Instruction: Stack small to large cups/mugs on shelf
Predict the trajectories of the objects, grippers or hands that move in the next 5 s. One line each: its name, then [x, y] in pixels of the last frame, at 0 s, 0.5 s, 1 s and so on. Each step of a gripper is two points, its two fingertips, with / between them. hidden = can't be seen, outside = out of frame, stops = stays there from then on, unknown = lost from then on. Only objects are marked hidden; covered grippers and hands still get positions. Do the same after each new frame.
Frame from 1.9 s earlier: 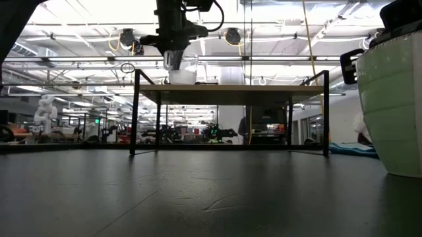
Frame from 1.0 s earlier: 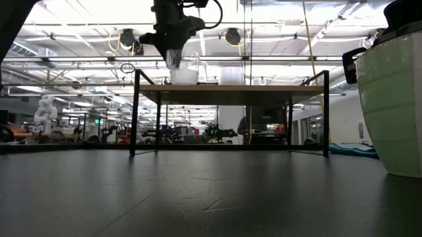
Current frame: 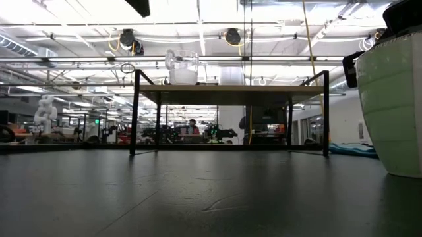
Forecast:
left gripper: [149, 15]/[144, 17] [138, 27]/[134, 30] [128, 38]/[124, 42] [124, 42]/[122, 46] [132, 34]/[130, 39] [134, 31]/[133, 37] [134, 32]/[133, 39] [139, 36]/[138, 42] [149, 41]/[147, 46] [158, 46]/[156, 50] [161, 51]/[160, 54]

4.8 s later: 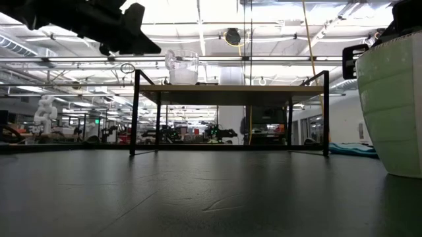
left gripper: [161, 49]/[159, 53] [163, 55]/[161, 58] [167, 55]/[165, 59] [170, 57]/[168, 60] [171, 58]/[169, 62] [160, 44]/[158, 48] [140, 67]/[138, 72] [135, 68]/[133, 72] [137, 64]/[135, 70] stops
right gripper: [380, 105]/[407, 106] [380, 105]/[407, 106] [380, 105]/[407, 106] [379, 101]/[405, 102] [378, 101]/[405, 101] [378, 100]/[404, 100] [377, 96]/[404, 97] [377, 93]/[404, 94] [381, 85]/[407, 87] [382, 92]/[409, 92] [388, 98]/[412, 95]

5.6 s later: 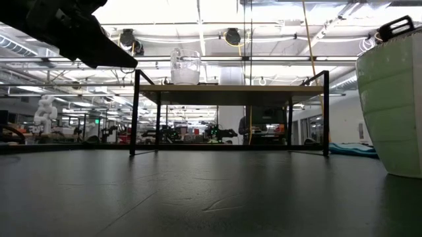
gray mug: hidden hidden hidden hidden hidden hidden [401, 134] [401, 134] [399, 134] [389, 134] [381, 132]
right gripper: [405, 102]/[421, 95] [405, 119]/[421, 116] [405, 137]/[420, 134] [403, 144]/[419, 143] [402, 146]/[418, 145] [400, 146]/[417, 145] [399, 146]/[417, 145] [399, 146]/[417, 145] [400, 144]/[416, 145] [398, 141]/[411, 143] [391, 135]/[404, 138]

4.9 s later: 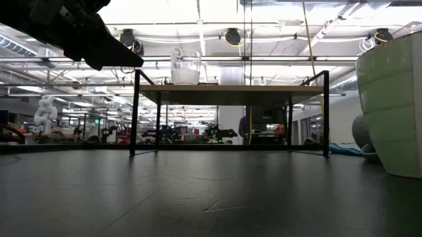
gray mug: [382, 133] [373, 130] [364, 123] [338, 128] stops
left gripper: [144, 61]/[141, 67] [143, 62]/[141, 67] [142, 63]/[140, 69] [142, 65]/[139, 70] [141, 66]/[138, 71] [140, 68]/[137, 74] stops
right gripper: [392, 137]/[405, 140] [385, 126]/[398, 129] [374, 109]/[386, 113] [355, 80]/[367, 89] [343, 77]/[349, 79] [337, 67]/[342, 69] [337, 69]/[341, 71] [342, 87]/[347, 89] [336, 96]/[341, 98] [325, 102]/[331, 100] [319, 105]/[326, 103]

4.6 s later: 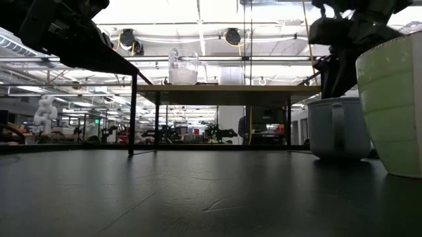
clear glass mug: [183, 67] [181, 67] [179, 67] [175, 67] stops
wooden shelf with black frame: [228, 103] [225, 103] [223, 103] [219, 103] stops
right gripper: [323, 103]/[329, 101] [321, 105]/[327, 103] [327, 106]/[334, 104] [330, 109]/[340, 106] [327, 109]/[340, 105] [323, 99]/[336, 97] [319, 90]/[333, 90] [314, 86]/[329, 87] [309, 90]/[325, 92] [305, 94]/[321, 97] [302, 98]/[318, 102]

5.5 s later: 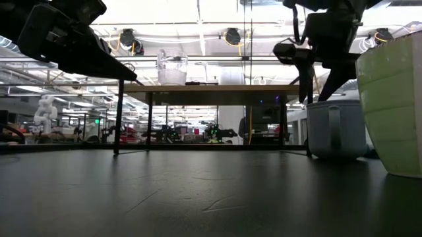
gray mug: [336, 130] [341, 129] [334, 122] [315, 92] [290, 59] [268, 47] [260, 53] [262, 57] [265, 60] [267, 63] [263, 65]
left gripper: [137, 76]/[134, 81] [137, 76]/[134, 82] [136, 77]/[134, 82] [136, 78]/[133, 83] [135, 79]/[133, 84] [134, 81]/[131, 86] [133, 84]/[130, 88] stops
right gripper: [301, 103]/[317, 105] [304, 120]/[320, 118] [305, 113]/[317, 113] [291, 84]/[300, 85] [269, 54]/[277, 56] [251, 44]/[258, 46] [246, 53]/[251, 54] [247, 58]/[253, 59] [251, 62]/[257, 63] [253, 66]/[258, 66] [249, 67]/[255, 68]

